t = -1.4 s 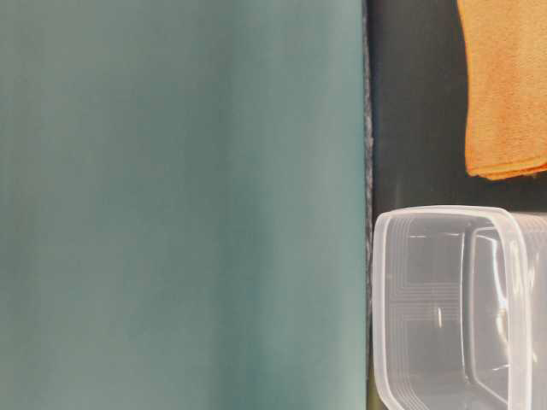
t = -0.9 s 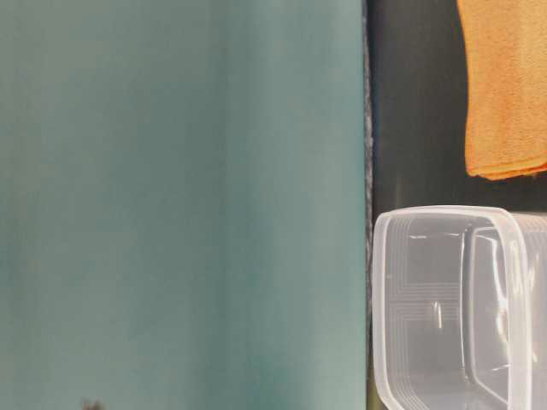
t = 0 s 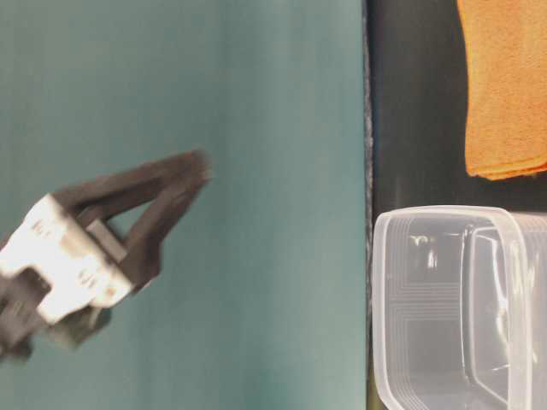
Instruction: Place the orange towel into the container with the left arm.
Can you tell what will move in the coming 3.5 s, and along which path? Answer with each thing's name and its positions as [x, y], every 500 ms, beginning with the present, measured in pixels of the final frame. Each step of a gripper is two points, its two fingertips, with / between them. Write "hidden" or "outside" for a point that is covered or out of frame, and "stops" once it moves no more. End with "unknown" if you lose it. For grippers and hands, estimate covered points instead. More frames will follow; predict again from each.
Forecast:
orange towel: [509, 85] [509, 85] [509, 85] [504, 85] [372, 85] [288, 294] [324, 305] [491, 317]
robot gripper: [208, 172]/[201, 155] [406, 68]/[403, 57] [545, 50]/[542, 37] [545, 50]/[544, 42] [330, 65]/[328, 56] [254, 308]/[252, 298] [290, 327]/[289, 317] [319, 332]/[291, 296]

